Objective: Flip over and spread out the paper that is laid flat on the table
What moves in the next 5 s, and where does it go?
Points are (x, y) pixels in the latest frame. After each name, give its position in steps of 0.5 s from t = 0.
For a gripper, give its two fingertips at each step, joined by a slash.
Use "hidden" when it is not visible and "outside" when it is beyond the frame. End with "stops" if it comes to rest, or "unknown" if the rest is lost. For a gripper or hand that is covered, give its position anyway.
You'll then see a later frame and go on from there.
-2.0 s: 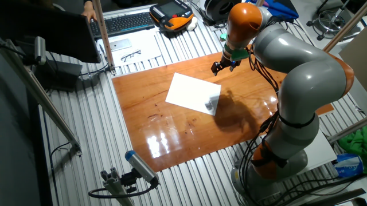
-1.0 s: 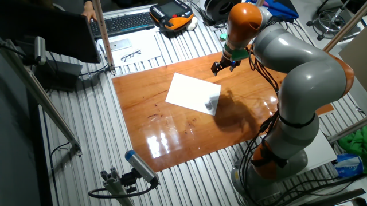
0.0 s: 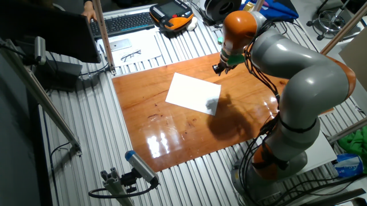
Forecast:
gripper: (218, 74)/(225, 73) (221, 73)/(222, 73) (221, 75)/(221, 75) (220, 80)/(220, 80) (219, 82)/(219, 82) (219, 83)/(219, 83) (220, 84)/(220, 84) stops

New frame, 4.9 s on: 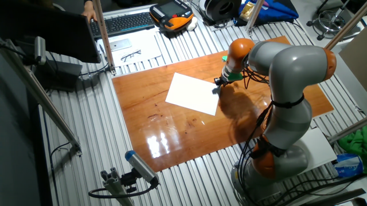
white sheet of paper: (194, 94) (194, 94) (194, 94) (194, 94) (194, 94) (194, 94) (194, 94) (195, 93) (196, 92) (200, 92) (204, 91)
gripper: (218, 86)/(222, 86) (218, 86)/(222, 86) (218, 87)/(222, 86) (217, 87)/(222, 87) (217, 87)/(221, 86) (219, 87)/(220, 87) (219, 87)/(219, 87) (220, 85)/(220, 85) (220, 81)/(220, 81) (222, 78)/(222, 78) (226, 74)/(226, 74)

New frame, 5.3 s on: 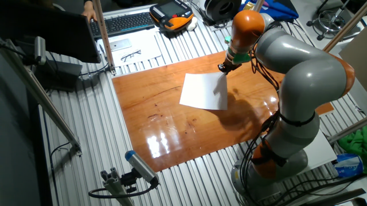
white sheet of paper: (205, 91) (205, 92) (207, 94) (209, 96) (210, 96) (210, 96) (213, 96) (218, 93) (230, 87) (242, 83) (245, 83)
gripper: (225, 74)/(225, 74) (224, 74)/(224, 74) (226, 75)/(226, 75) (227, 76)/(227, 76) (227, 76)/(227, 76) (227, 77)/(227, 77) (228, 76)/(228, 76) (232, 71)/(232, 71) (241, 64)/(241, 64) (251, 61)/(251, 61) (251, 61)/(251, 61)

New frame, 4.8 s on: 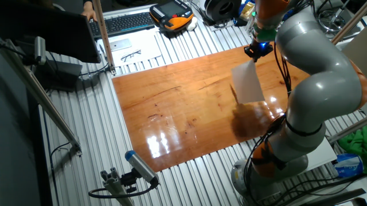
white sheet of paper: (248, 83) (241, 82) (236, 82) (246, 84) (249, 85) (247, 84) (250, 85) (239, 82) (230, 84) (226, 89) (224, 92)
gripper: (253, 61)/(253, 61) (247, 61)/(247, 61) (249, 61)/(249, 61) (256, 61)/(256, 61) (259, 64)/(259, 64) (259, 63)/(259, 63) (257, 62)/(257, 62) (245, 61)/(245, 61) (234, 66)/(234, 66) (226, 72)/(226, 72) (224, 75)/(224, 75)

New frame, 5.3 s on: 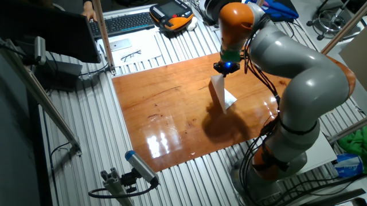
gripper: (224, 76)/(224, 76) (221, 81)/(221, 81) (221, 81)/(221, 81) (221, 81)/(221, 81) (221, 81)/(221, 81) (219, 81)/(219, 81) (215, 82)/(215, 82) (210, 85)/(210, 85) (208, 88)/(208, 88) (205, 92)/(205, 92) (205, 93)/(205, 93)

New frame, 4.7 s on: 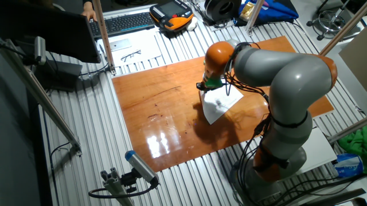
gripper: (205, 91)/(205, 91) (206, 91)/(206, 91) (204, 93)/(204, 93) (204, 94)/(204, 94) (203, 95)/(203, 95) (200, 96)/(206, 96) (199, 91)/(211, 92) (204, 89)/(213, 89) (211, 87)/(213, 87) (220, 84)/(220, 84) (223, 82)/(223, 82)

